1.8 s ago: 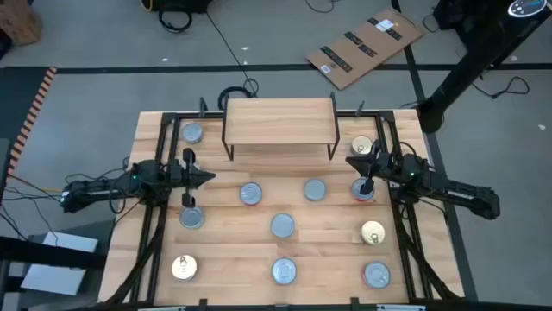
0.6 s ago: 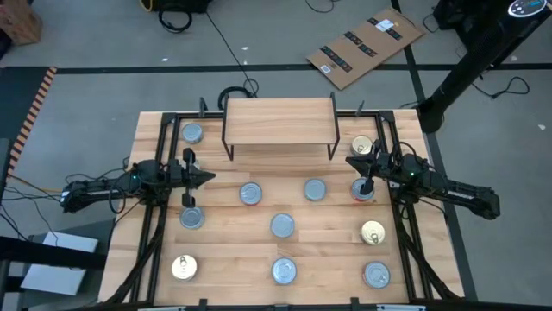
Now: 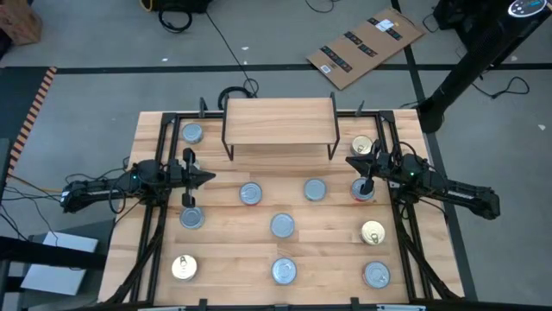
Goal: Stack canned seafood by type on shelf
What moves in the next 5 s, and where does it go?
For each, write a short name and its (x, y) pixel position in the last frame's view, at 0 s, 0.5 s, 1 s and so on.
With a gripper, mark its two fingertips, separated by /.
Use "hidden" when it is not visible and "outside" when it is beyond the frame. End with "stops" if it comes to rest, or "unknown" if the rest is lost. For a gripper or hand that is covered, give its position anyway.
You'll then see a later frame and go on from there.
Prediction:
robot's right gripper: (345, 160)/(345, 158) (345, 160)/(345, 158) (346, 158)/(346, 157) (350, 155)/(350, 154) (341, 162)/(341, 162) (311, 167)/(311, 166) (289, 174)/(289, 173) (269, 184)/(269, 183) (255, 190)/(255, 188) (258, 187)/(260, 184) (261, 187)/(263, 183)

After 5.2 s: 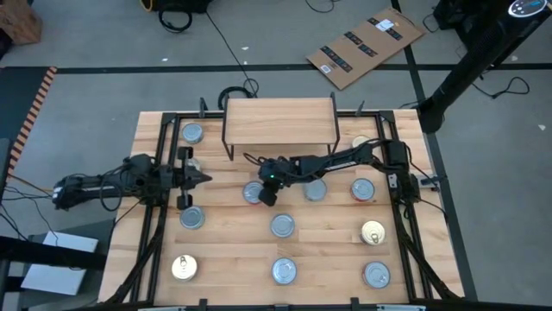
red-labeled can with silver lid: (254, 193) (254, 193) (254, 193) (254, 193) (254, 193) (254, 193) (255, 194) (257, 195) (261, 198) (268, 208) (271, 214)
can with plain silver lid: (282, 225) (282, 225) (282, 225) (282, 225) (282, 225) (282, 225) (282, 225) (282, 225) (282, 226) (285, 228) (292, 232)
robot's left gripper: (212, 180)/(212, 180) (217, 181)/(217, 181) (234, 184)/(234, 184) (240, 183)/(240, 184) (239, 184)/(239, 184) (239, 185)/(239, 185) (240, 186)/(240, 187) (240, 186)/(240, 186) (243, 187)/(243, 188) (253, 189)/(253, 190) (254, 190)/(254, 190)
robot's right gripper: (263, 186)/(264, 182) (270, 185)/(271, 180) (272, 198)/(272, 197) (255, 205)/(255, 204) (250, 207)/(250, 205) (257, 201)/(257, 198) (256, 204)/(257, 201) (258, 209)/(258, 205) (264, 216)/(264, 212) (266, 224)/(266, 224) (272, 232)/(272, 232)

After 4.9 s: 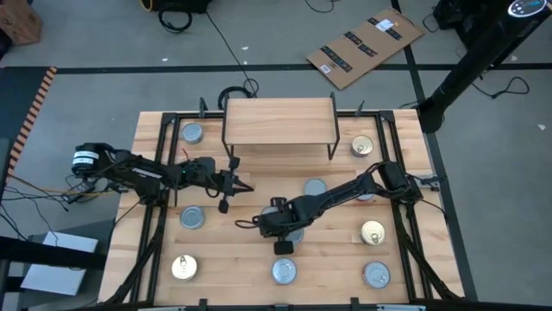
red-labeled can with silver lid: (272, 216) (268, 208) (268, 207) (268, 205) (267, 204) (265, 202) (265, 201) stops
robot's left gripper: (254, 190)/(254, 190) (254, 190)/(254, 190) (256, 186)/(256, 186) (259, 187)/(259, 187) (262, 185)/(262, 186) (262, 186)/(262, 186) (262, 186)/(262, 186) (265, 187)/(265, 188) (267, 189)/(267, 189) (266, 191)/(266, 191) (265, 193)/(265, 194)
robot's right gripper: (273, 232)/(273, 232) (268, 223)/(268, 221) (276, 223)/(276, 222) (273, 218)/(273, 218) (273, 218)/(273, 217) (270, 215)/(270, 215) (270, 215)/(270, 215) (268, 215)/(268, 214) (267, 209)/(267, 209) (266, 204)/(266, 203) (265, 199)/(265, 198)

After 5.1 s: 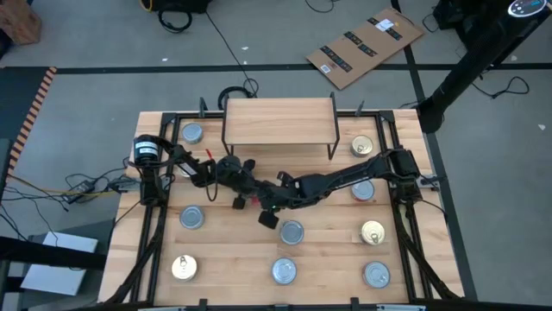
red-labeled can with silver lid: (262, 198) (273, 201) (276, 202) (276, 207) (273, 207) (273, 207) (272, 207) (267, 205) (267, 204) (266, 199) (265, 194)
robot's right gripper: (264, 196)/(264, 195) (266, 195)/(267, 194) (283, 201)/(284, 198) (282, 213)/(282, 213) (275, 213)/(275, 212) (274, 210)/(274, 210) (274, 209)/(274, 208) (265, 202)/(266, 202) (269, 219)/(269, 219) (268, 210)/(268, 210) (268, 201)/(268, 200)

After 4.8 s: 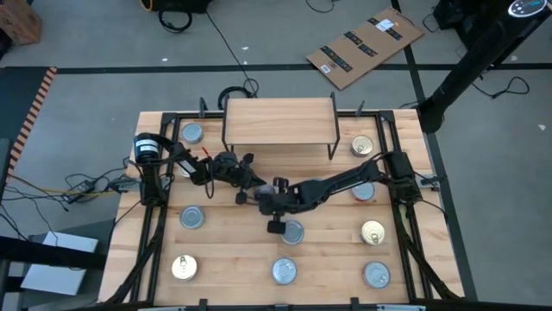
robot's right gripper: (267, 203)/(267, 203) (268, 193)/(268, 193) (276, 190)/(276, 189) (280, 186)/(281, 184) (277, 197)/(277, 196) (274, 185)/(274, 185) (274, 181)/(275, 179) (280, 191)/(283, 184) (277, 195)/(283, 185) (272, 199)/(280, 186) (267, 195)/(277, 181)

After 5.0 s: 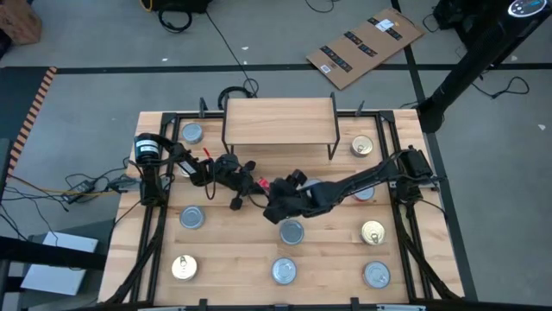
red-labeled can with silver lid: (265, 186) (264, 185) (263, 184) (265, 182) (279, 171) (290, 141) (298, 119) (304, 110) (307, 106) stops
robot's right gripper: (267, 195)/(277, 181) (264, 193)/(274, 180) (266, 192)/(271, 184) (269, 189)/(273, 182) (285, 180)/(289, 172) (295, 147)/(299, 139) (303, 126)/(305, 118) (311, 112)/(312, 105) (312, 114)/(313, 104) (311, 113)/(313, 103) (308, 112)/(310, 105)

